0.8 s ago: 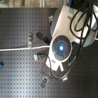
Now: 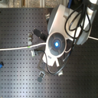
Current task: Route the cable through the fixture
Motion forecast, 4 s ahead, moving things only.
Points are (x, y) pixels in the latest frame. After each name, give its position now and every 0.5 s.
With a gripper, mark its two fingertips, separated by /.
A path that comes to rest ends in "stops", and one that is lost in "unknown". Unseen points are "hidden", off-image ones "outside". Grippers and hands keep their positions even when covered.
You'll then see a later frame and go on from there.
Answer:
white cable with colored markers: (51, 44) (50, 42) (49, 42) (49, 42) (50, 42) (50, 42) (49, 42) stops
robot's right gripper: (53, 46)/(53, 45) (52, 43)/(52, 42) (50, 43)/(50, 42) (50, 44)/(50, 43) (50, 43)/(51, 42) (50, 43)/(51, 42) (50, 43)/(51, 42) (50, 42)/(51, 41) (48, 42)/(49, 41)

